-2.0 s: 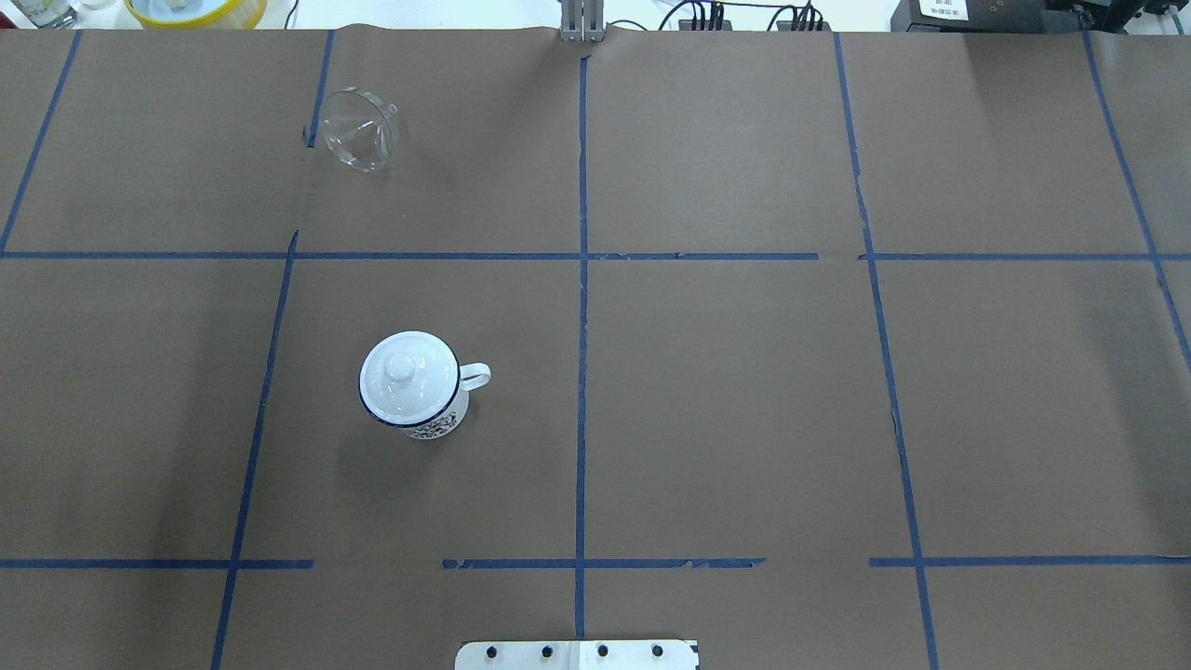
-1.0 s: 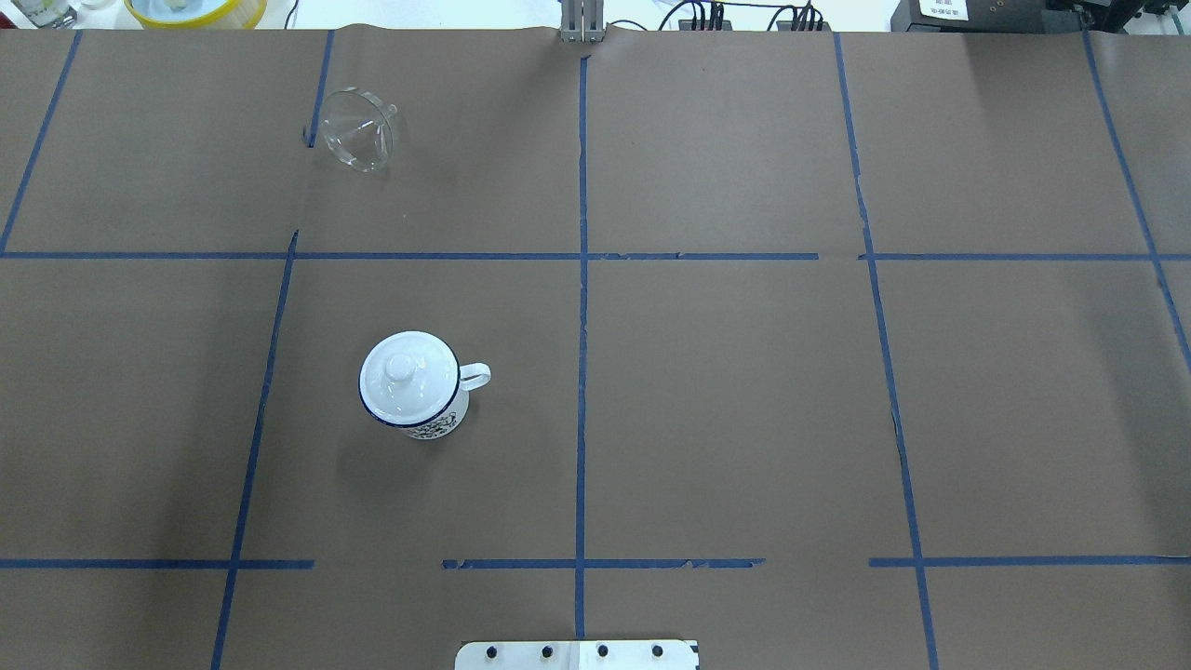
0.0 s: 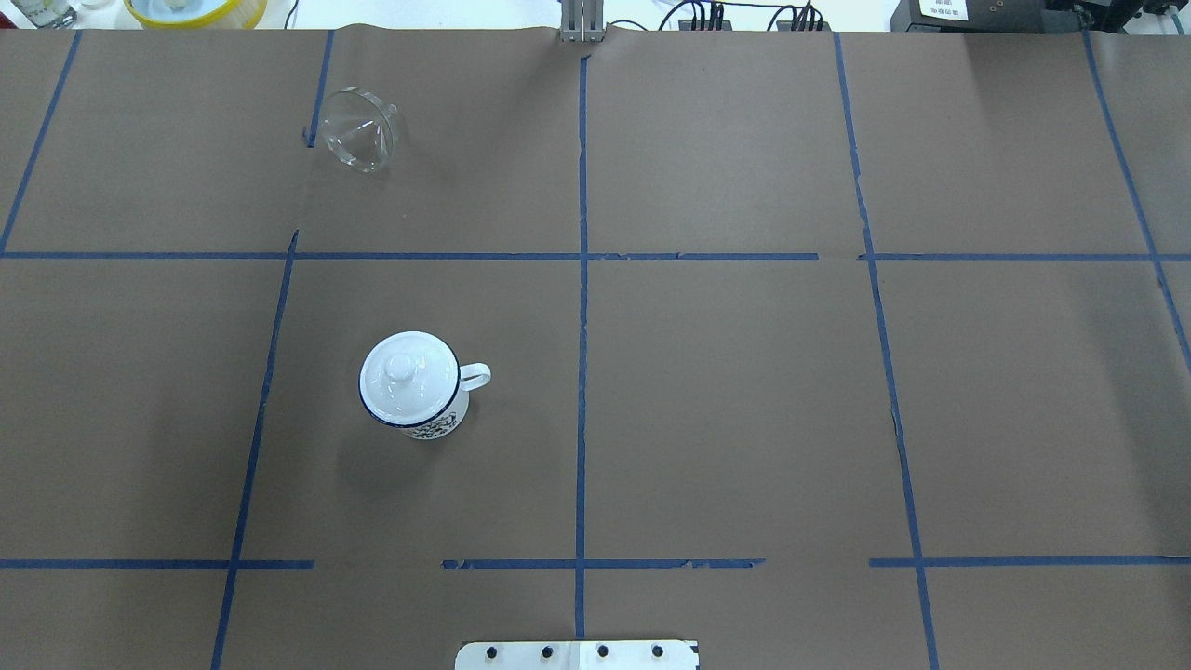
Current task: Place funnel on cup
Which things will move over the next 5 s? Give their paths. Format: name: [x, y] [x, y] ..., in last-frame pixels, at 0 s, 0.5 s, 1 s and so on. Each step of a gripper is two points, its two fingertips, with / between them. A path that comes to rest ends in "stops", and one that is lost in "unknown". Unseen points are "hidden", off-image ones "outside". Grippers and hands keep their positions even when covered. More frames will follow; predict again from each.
white enamel lid: [408, 378] [408, 378] [408, 378] [408, 378] [408, 378] [408, 378] [408, 378] [408, 378] [408, 376] [398, 369] [354, 362]
robot's left gripper: outside outside/[34, 174] [147, 201]/[224, 202] [314, 291]/[394, 282] [361, 355]/[438, 343] [366, 361]/[436, 351] [362, 361]/[432, 351] [367, 367]/[434, 358] [388, 365]/[420, 361] [383, 348]/[413, 344] [275, 365]/[308, 363]

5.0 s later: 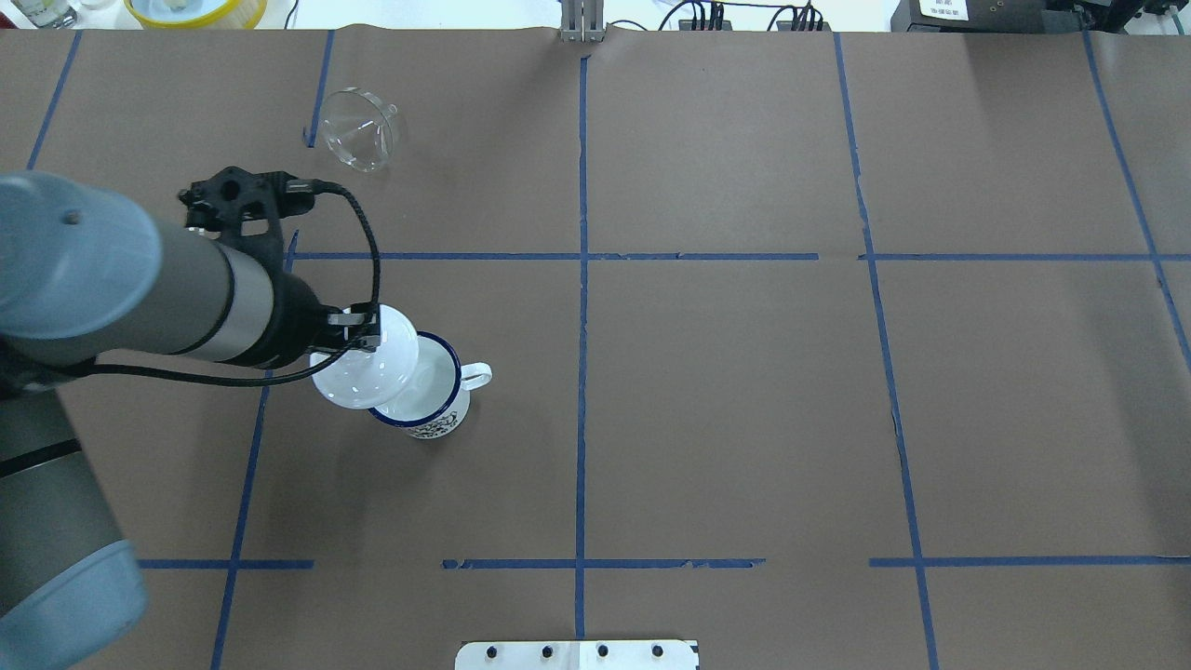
white enamel lid: [365, 356] [253, 424] [271, 453] [290, 457] [304, 458] stops
robot's left gripper: [287, 360]/[319, 358] [226, 414]/[255, 413] [256, 449]/[283, 448] [273, 448]/[300, 447] [276, 448]/[306, 448] [254, 437]/[323, 435] [257, 348]/[328, 322] [327, 244]/[371, 191] [364, 170]/[389, 112] [363, 139]/[381, 82] [349, 105]/[359, 69]

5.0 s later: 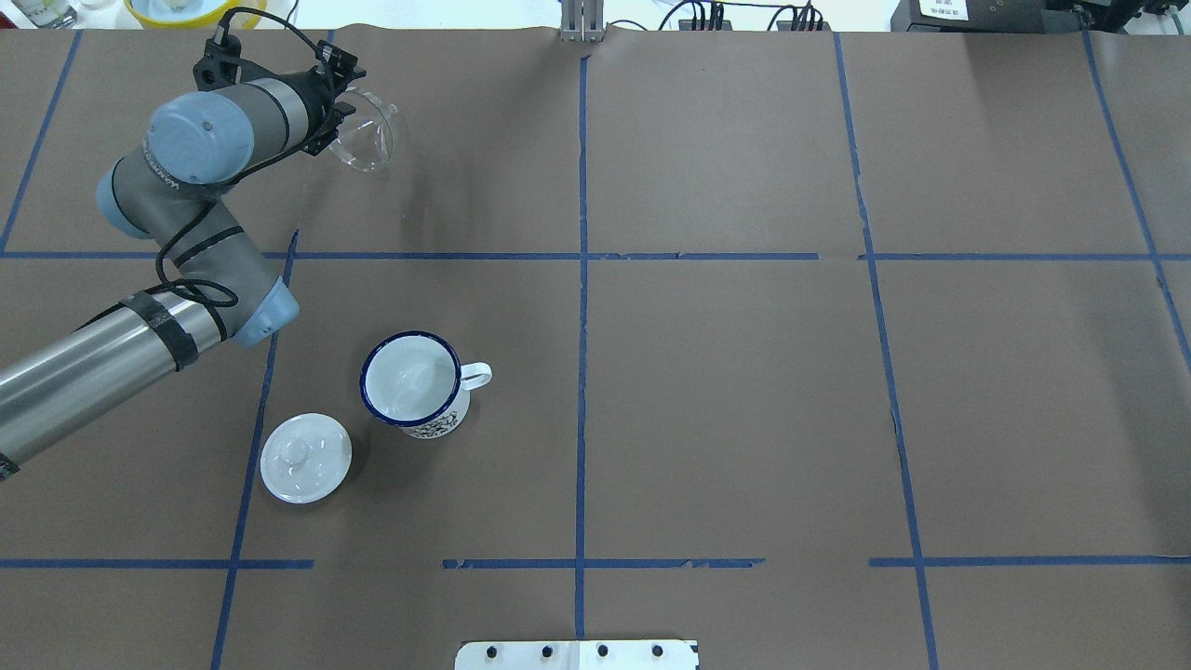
clear funnel: [359, 130] [359, 130] [352, 125] [373, 92] [392, 70] [380, 104] [338, 164] [361, 301] [376, 352] [387, 357] [398, 362]
robot's left gripper: [349, 106]/[360, 70] [351, 100]/[361, 66] [356, 88]/[358, 80] [368, 58]/[369, 56] [407, 12]/[408, 9] [403, 55]/[405, 52] [384, 193]/[388, 192] [418, 311]/[421, 310] [431, 334]/[434, 333] [441, 332]/[445, 332] [447, 344]/[450, 343]

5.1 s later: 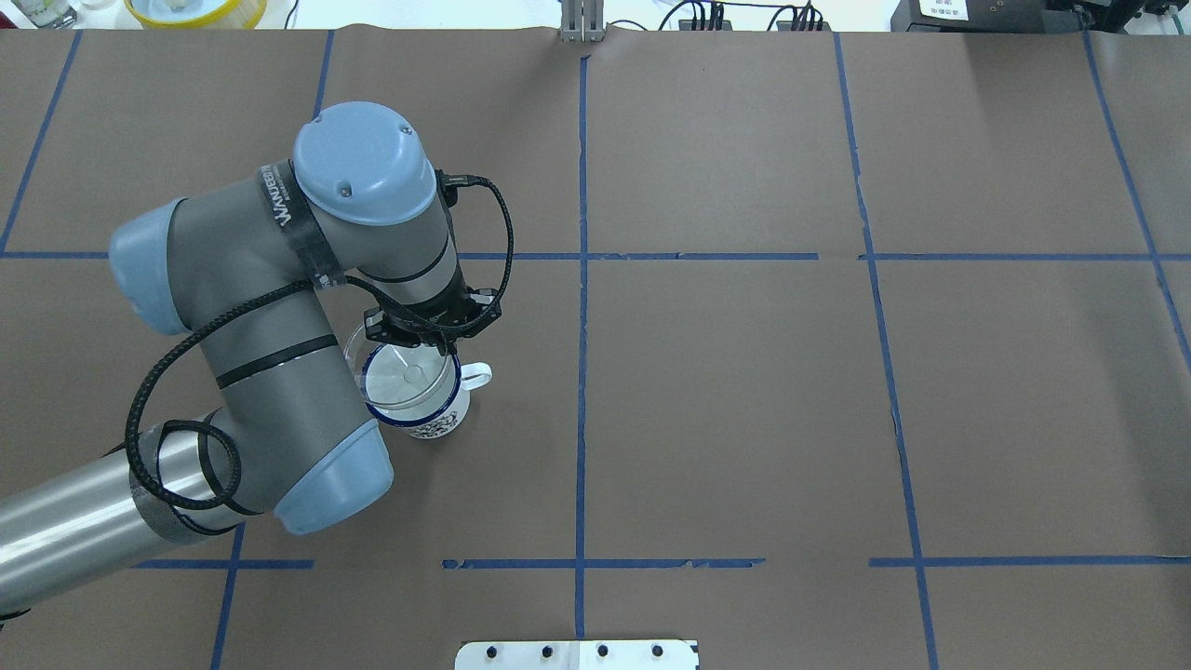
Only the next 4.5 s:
robot's left gripper: [447, 346]/[451, 345] [449, 351]/[452, 350] [431, 356]/[463, 351] [407, 346]/[465, 337] [238, 236]/[322, 242] outside outside outside outside outside

